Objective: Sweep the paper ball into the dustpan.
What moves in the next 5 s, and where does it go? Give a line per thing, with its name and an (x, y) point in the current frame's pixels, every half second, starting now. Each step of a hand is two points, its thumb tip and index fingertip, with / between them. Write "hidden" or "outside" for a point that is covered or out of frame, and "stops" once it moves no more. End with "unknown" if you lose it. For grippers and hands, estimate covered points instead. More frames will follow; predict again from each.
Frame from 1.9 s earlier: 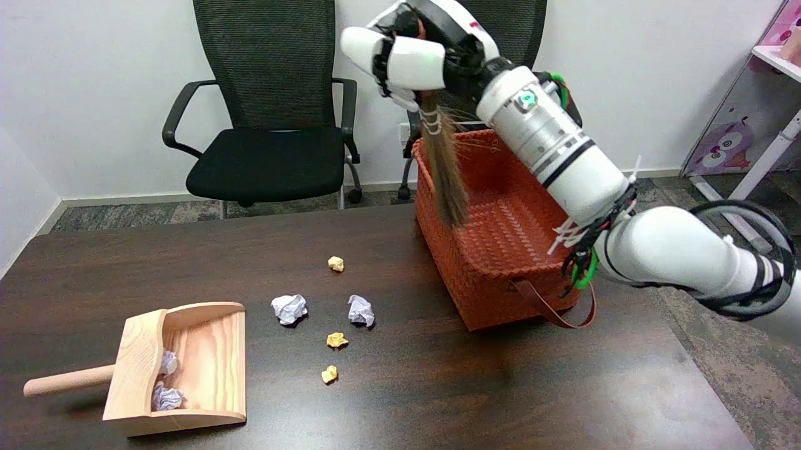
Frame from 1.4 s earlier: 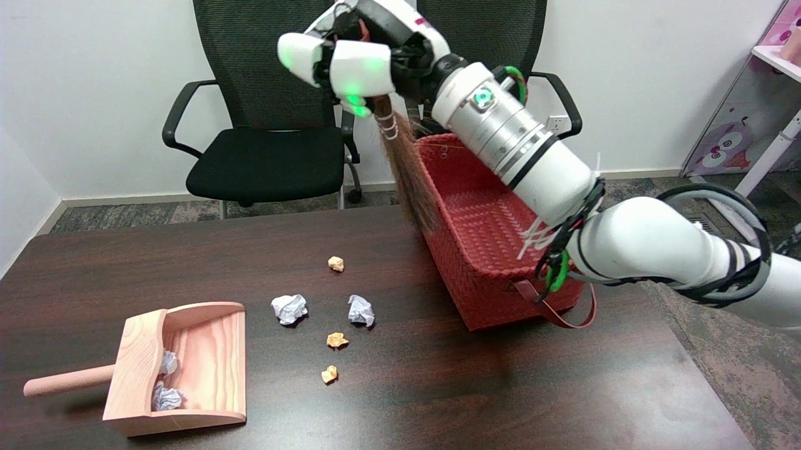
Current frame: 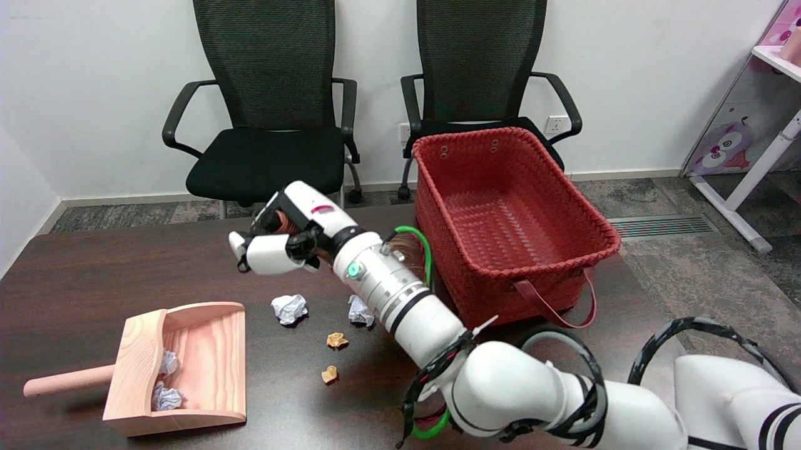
straw hand broom: (352, 260) (339, 282) (320, 311) (302, 339) (282, 354) (257, 312) (268, 281) (277, 263) (270, 262) (266, 288) (267, 313)
large white paper ball: (289, 309) (289, 309) hidden hidden hidden (280, 309) (280, 309) (280, 309) (280, 309) (279, 312) (262, 345)
grey-white paper ball: (360, 311) hidden hidden hidden hidden (249, 350) stops
small yellow paper ball: (337, 340) (337, 340) hidden hidden hidden (247, 374) stops
small yellow paper ball: (329, 374) (329, 374) hidden hidden hidden hidden (253, 389) stops
white five-fingered robot hand: (234, 238)/(255, 240) (216, 283)/(241, 280) (200, 284)/(227, 284) (183, 282)/(214, 285) (174, 266)/(204, 276) (192, 198)/(213, 223) (210, 167)/(231, 197) (194, 182)/(220, 199) (160, 225)/(188, 234) (153, 262)/(181, 266) (155, 280)/(184, 281)

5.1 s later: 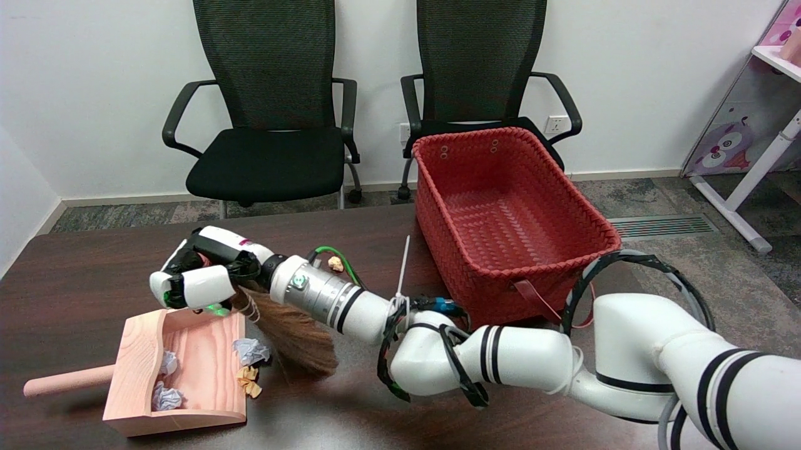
straw hand broom: (268, 318) (234, 345) (168, 307) (169, 286) (197, 264) (247, 250) (287, 223) (322, 214) (333, 232) (326, 261) (290, 290)
large white paper ball: (258, 354) (220, 360) (196, 365) stops
grey-white paper ball: (250, 351) (223, 384) (200, 395) stops
small yellow paper ball: (335, 264) (335, 264) hidden hidden (335, 264) (335, 264) (335, 264) (335, 264) hidden hidden (274, 323)
small yellow paper ball: (247, 374) (227, 402) stops
small yellow paper ball: (253, 389) hidden (212, 444) stops
white five-fingered robot hand: (155, 281)/(185, 283) (153, 241)/(188, 269) (196, 145)/(225, 177) (247, 109)/(268, 150) (234, 104)/(260, 142) (188, 141)/(224, 168) (186, 169)/(224, 181) (216, 183)/(250, 187) (229, 203)/(261, 207) (222, 227)/(257, 233) (192, 219)/(232, 235)

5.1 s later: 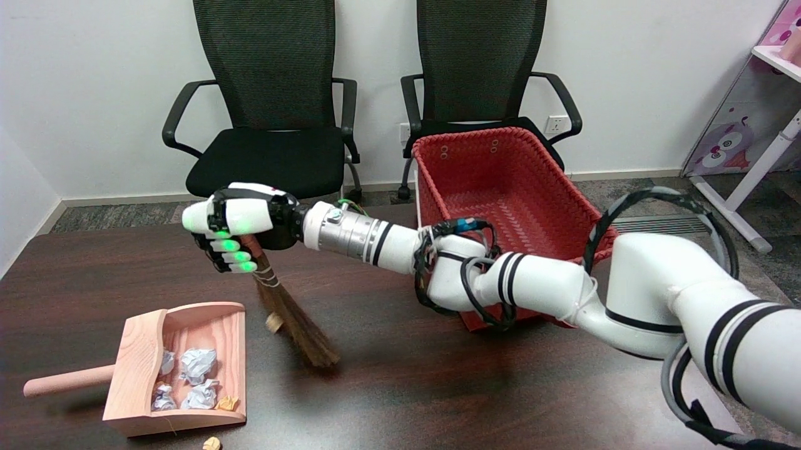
straw hand broom: (283, 296) (272, 264) (299, 224) (320, 230) (309, 265) (279, 293) (251, 321) (229, 344) (201, 349) (165, 314) (189, 275)
large white paper ball: (196, 365) (196, 365) (196, 365) (196, 365) (196, 365) (196, 365) (196, 365) (196, 365) (193, 366) (180, 366) (178, 366)
small yellow paper ball: (274, 323) (255, 340) (255, 340) (255, 340) (255, 340) (255, 340) (255, 340) hidden hidden (210, 360) (210, 360)
white five-fingered robot hand: (186, 217)/(227, 235) (200, 160)/(242, 185) (236, 116)/(273, 144) (248, 128)/(278, 156) (208, 184)/(237, 206) (156, 244)/(190, 255) (110, 295)/(147, 297) (91, 298)/(131, 304) (93, 245)/(129, 272) (106, 176)/(132, 204) (160, 130)/(185, 162)

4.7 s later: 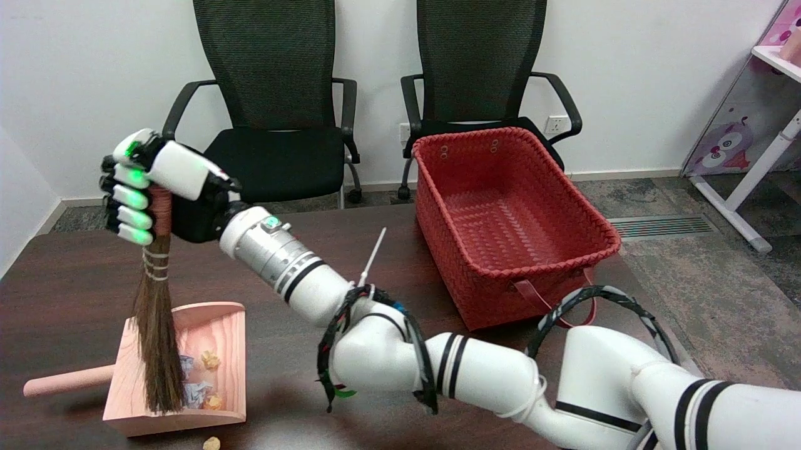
straw hand broom: (158, 297) (210, 260) (299, 250) (355, 247) (384, 252) (390, 243) (392, 232) (392, 220) (387, 212) (362, 244) (307, 256)
small yellow paper ball: (212, 444) (212, 444) (212, 444) (212, 443) (214, 440) (252, 389) (290, 337) (294, 330) stops
white five-fingered robot hand: (118, 150)/(143, 180) (188, 116)/(213, 150) (277, 127)/(298, 158) (336, 137)/(352, 164) (368, 146)/(378, 170) (381, 137)/(389, 162) (389, 125)/(397, 150) (392, 111)/(401, 138) (370, 104)/(385, 132) (291, 173)/(313, 192) (203, 249)/(228, 258)
human hand: outside outside outside outside (208, 446)/(227, 441) (195, 447)/(212, 439) (183, 447)/(198, 437) outside outside outside outside

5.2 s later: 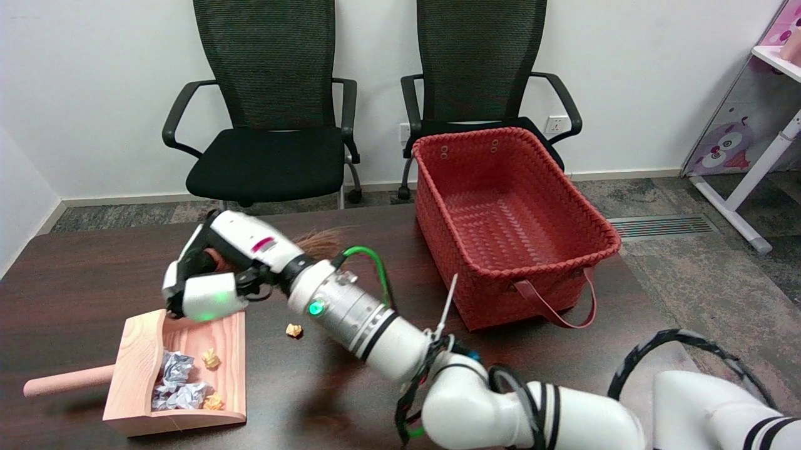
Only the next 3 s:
straw hand broom: (278, 256) (243, 302) (227, 329) (210, 355) (181, 321) (227, 277) (267, 250)
small yellow paper ball: (294, 330) hidden hidden hidden (218, 376) stops
white five-fingered robot hand: (168, 278)/(194, 284) (116, 319)/(148, 323) (101, 296)/(136, 309) (86, 274)/(125, 295) (112, 187)/(145, 221) (199, 136)/(228, 172) (260, 110)/(288, 146)

